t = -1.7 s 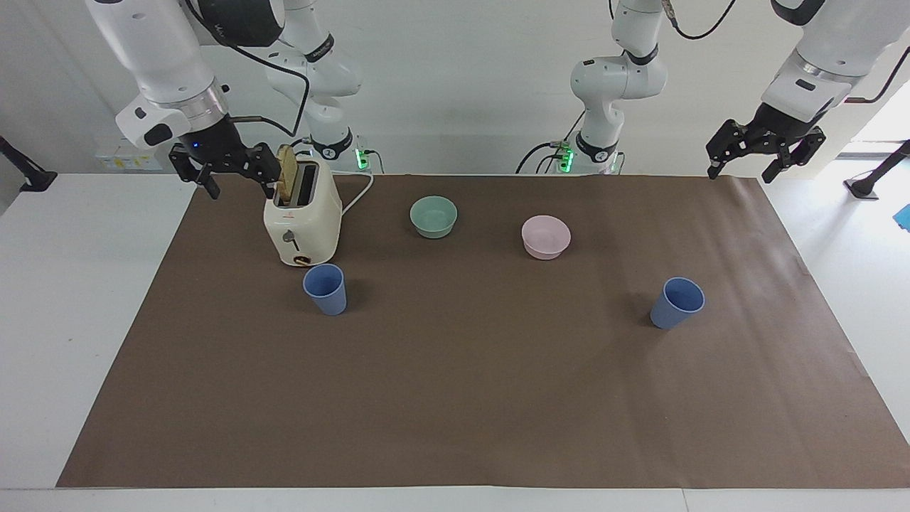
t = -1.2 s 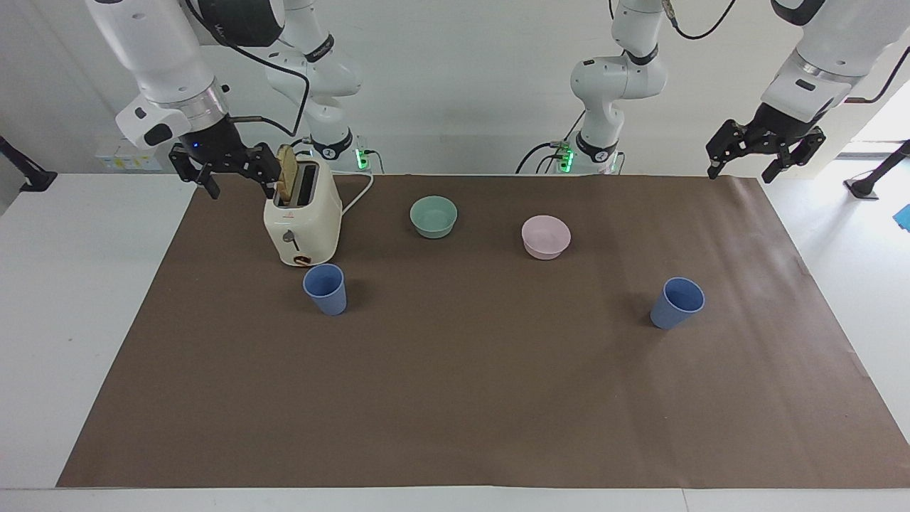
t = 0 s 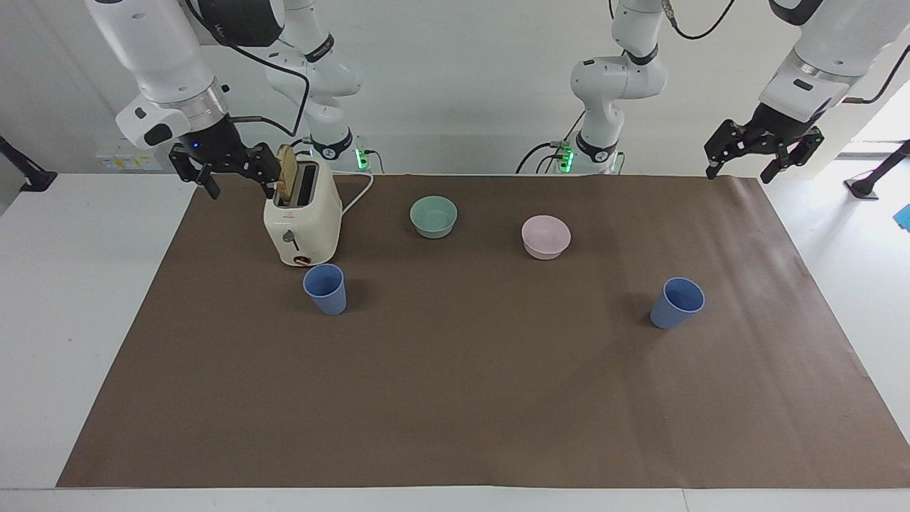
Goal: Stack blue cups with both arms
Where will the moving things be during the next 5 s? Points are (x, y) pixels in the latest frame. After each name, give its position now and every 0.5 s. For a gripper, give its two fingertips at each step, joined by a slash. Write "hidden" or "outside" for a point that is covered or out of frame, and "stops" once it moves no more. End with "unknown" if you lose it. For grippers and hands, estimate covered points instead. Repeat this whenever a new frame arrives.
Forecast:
blue cup: (677, 303) (677, 303) (677, 303) (677, 303) (677, 303) (677, 303) (674, 303) (649, 301) (577, 292) (528, 285) (521, 286)
robot's left gripper: (713, 175)/(764, 179) (717, 178)/(769, 181) (714, 219)/(764, 222) (696, 263)/(741, 267) (684, 287)/(725, 290) (678, 301)/(716, 303) (687, 308)/(693, 308) (675, 306)/(676, 307) (589, 297)/(591, 297) (539, 289)/(540, 289) (530, 288)/(540, 288)

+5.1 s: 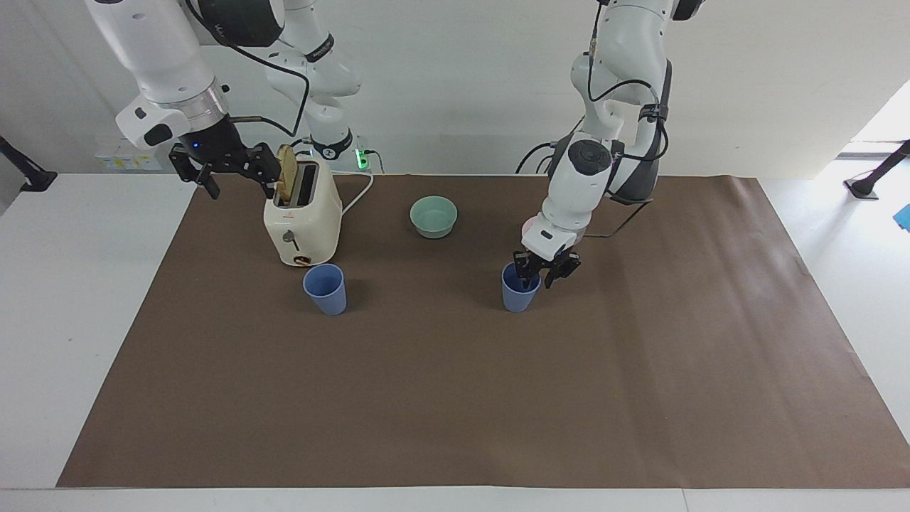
blue cup: (326, 289) (326, 289) (326, 289) (326, 289) (326, 289) (326, 289) (334, 285) (352, 275) (410, 260) (473, 241) (514, 246)
robot's left gripper: (526, 287)/(545, 287) (549, 272)/(590, 271) (646, 233)/(693, 235) (702, 205)/(753, 208) (702, 204)/(754, 207) (699, 195)/(750, 198) stops
robot's right gripper: (218, 195)/(269, 195) (228, 212)/(277, 211) (252, 257)/(297, 256) (266, 281)/(308, 280) (278, 286)/(318, 284) (297, 290)/(320, 289) (314, 291)/(316, 291) (329, 275)/(331, 275) (382, 260)/(384, 260) (450, 238)/(452, 238) (498, 245)/(500, 245)

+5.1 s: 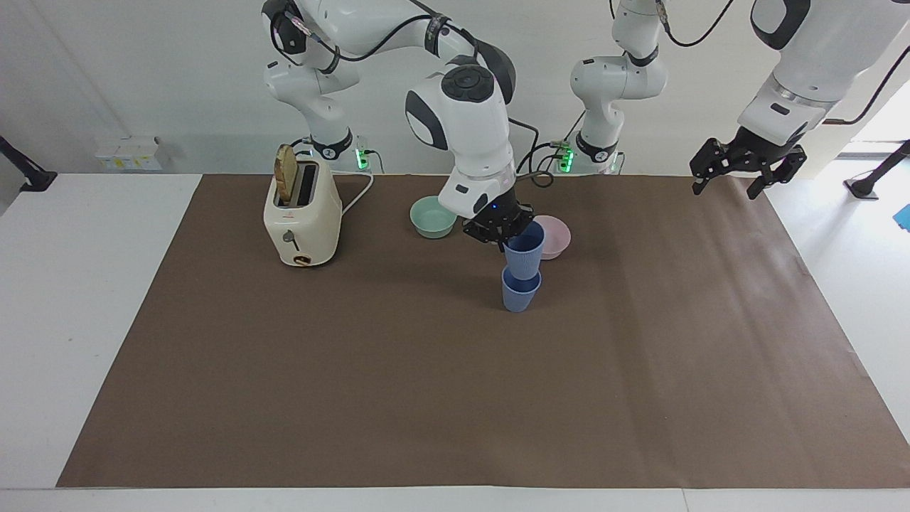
blue cup: (523, 250) (522, 261) (521, 269) (523, 279) stops
robot's right gripper: (502, 250)/(504, 250) (501, 260)/(503, 259) (499, 266)/(502, 266) (505, 279)/(507, 278) (492, 282)/(519, 277) (462, 275)/(504, 270) (388, 245)/(436, 243) (294, 220)/(347, 219) (253, 200)/(307, 199) (222, 199)/(274, 202) (218, 196)/(269, 200)

